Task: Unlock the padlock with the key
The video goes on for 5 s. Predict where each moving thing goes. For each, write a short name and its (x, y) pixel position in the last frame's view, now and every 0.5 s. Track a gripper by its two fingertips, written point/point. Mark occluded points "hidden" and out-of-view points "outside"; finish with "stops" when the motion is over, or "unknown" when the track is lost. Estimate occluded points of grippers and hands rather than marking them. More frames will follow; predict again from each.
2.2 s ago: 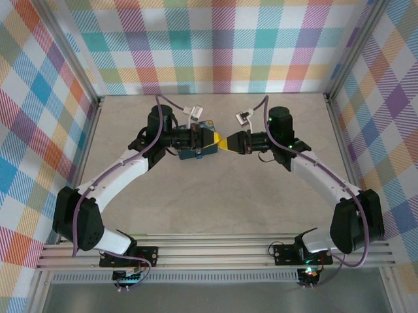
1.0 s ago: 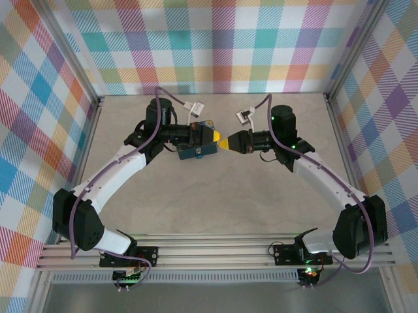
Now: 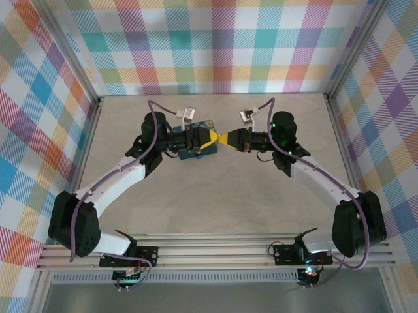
small silver keys on a ring: (219, 135) (220, 135) (220, 136) (221, 143) hidden hidden hidden hidden (224, 134) (226, 128) (227, 128)
robot's left gripper: (215, 137)/(216, 136) (218, 138)/(219, 137) (219, 139)/(219, 139) (218, 149)/(218, 149) (216, 149)/(217, 149) (218, 150)/(219, 150) (219, 152)/(220, 152) (213, 146)/(220, 149) (216, 130)/(218, 129) (220, 125)/(221, 124) (226, 130)/(227, 129)
robot's right gripper: (220, 139)/(220, 139) (220, 138)/(220, 138) (219, 140)/(220, 142) (221, 133)/(226, 139) (221, 139)/(229, 146) (220, 141)/(226, 146) (221, 145)/(222, 145) (218, 139)/(219, 139) (223, 125)/(223, 124) (226, 116)/(226, 116) (226, 117)/(226, 117)

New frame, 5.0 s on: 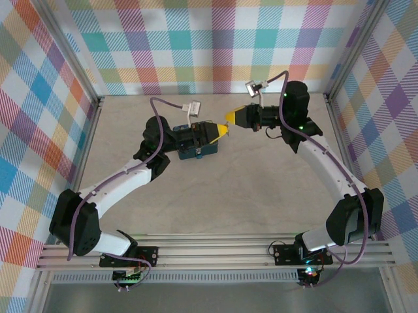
blue patterned tin box: (197, 140) (197, 140) (197, 140) (197, 140) (196, 139) (194, 138) (194, 137) (195, 140) (203, 142) (212, 144) (215, 147)
small blue padlock: (199, 155) (199, 155) (199, 155) (199, 155) hidden hidden hidden hidden hidden (217, 155) (217, 156)
small silver keys on a ring: (227, 128) (228, 128) (213, 138) (185, 170) (182, 175) (180, 177) (180, 178) (188, 176) (197, 173) (206, 171) (212, 165)
robot's left gripper: (226, 130)/(227, 129) (227, 131)/(227, 131) (214, 140)/(214, 140) (183, 173)/(183, 173) (181, 180)/(181, 180) (178, 183)/(178, 183) (177, 183)/(177, 183) (187, 178)/(187, 178) (195, 173)/(195, 173) (206, 174)/(206, 174) (210, 167)/(211, 167)
robot's right gripper: (226, 117)/(226, 117) (226, 119)/(226, 119) (224, 118)/(226, 119) (200, 155)/(212, 156) (193, 157)/(205, 155) (192, 155)/(203, 153) (196, 153)/(200, 152) (202, 154)/(206, 153) (216, 156)/(220, 156) stops

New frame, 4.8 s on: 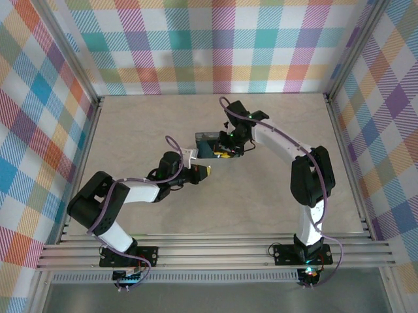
blue patterned tin box: (216, 145) (214, 149) (215, 150) (215, 154) (215, 157) (215, 156) (215, 154) (213, 149) (213, 146) (216, 144) (221, 143)
small blue padlock: (217, 155) (216, 157) (215, 159) (214, 169) (214, 176) hidden hidden hidden hidden hidden hidden
small silver keys on a ring: (210, 168) (213, 163) (213, 163) (213, 162) (212, 163) (202, 173) (193, 181) (191, 184) (190, 185) (192, 182) (196, 179)
robot's left gripper: (209, 170)/(209, 170) (213, 166)/(213, 166) (213, 166)/(213, 166) (213, 165)/(213, 165) (211, 167)/(211, 167) (198, 177)/(198, 177) (192, 183)/(192, 183) (190, 186)/(190, 186) (188, 186)/(188, 186) stops
robot's right gripper: (216, 153)/(220, 155) (215, 155)/(218, 157) (215, 155)/(218, 157) (215, 155)/(218, 156) (216, 155)/(216, 155) (212, 176)/(222, 177) (210, 173)/(223, 172) (209, 164)/(219, 164) (210, 162)/(219, 162) (213, 161)/(219, 161) (215, 157)/(219, 157)

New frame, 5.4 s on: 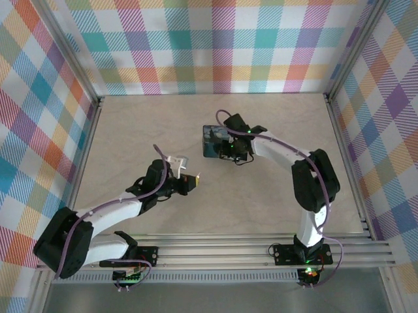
blue patterned tin box: (224, 142) (224, 145) (225, 148) (225, 151) stops
small silver keys on a ring: (199, 176) (205, 172) (211, 169) (217, 165) stops
robot's left gripper: (197, 180)/(197, 180) (212, 177)/(212, 177) (216, 173)/(216, 173) (216, 167)/(216, 167) stops

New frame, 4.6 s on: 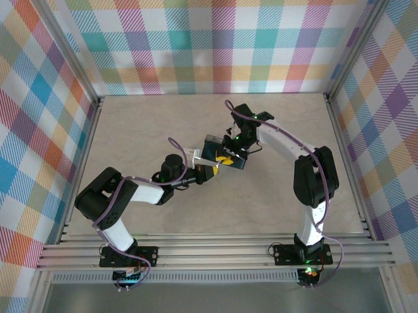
small blue padlock: (221, 162) (222, 162) (223, 162) (224, 164) (225, 164) (226, 163) (227, 163) (227, 163) (228, 164) (228, 169) (226, 176)
small silver keys on a ring: (217, 166) (219, 166) (221, 165) (222, 167) (223, 167) (225, 165) (225, 165) (226, 165) (226, 165) (226, 171) (225, 177)
robot's left gripper: (216, 168)/(216, 168) (219, 169)/(219, 169) (219, 169)/(219, 169) (222, 169)/(222, 169) (223, 170)/(224, 170) (224, 167)/(224, 167) (225, 167)/(225, 167) (226, 169)/(226, 169) (226, 167)/(226, 167) (228, 171)/(228, 171) (223, 177)/(223, 177)
robot's right gripper: (218, 160)/(221, 162) (219, 160)/(222, 162) (219, 162)/(223, 163) (221, 163)/(225, 165) (222, 163)/(225, 165) (224, 161)/(226, 163) (224, 161)/(227, 163) (225, 163)/(228, 165) (226, 162)/(229, 163) (227, 165)/(230, 166) (221, 174)/(225, 174)

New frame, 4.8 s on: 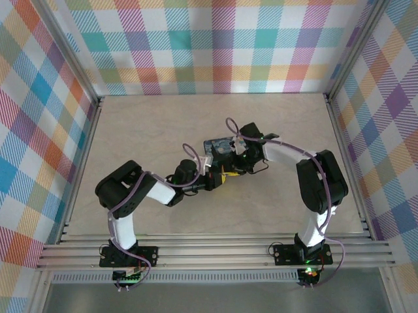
robot's right gripper: (224, 174)/(227, 174) (220, 175)/(227, 177) (218, 173)/(228, 178) (221, 169)/(230, 175) (222, 168)/(229, 173) (224, 170)/(227, 172) (223, 172)/(228, 175) (222, 174)/(233, 182) (225, 177)/(230, 181) (223, 175)/(231, 181) (226, 177)/(234, 185)

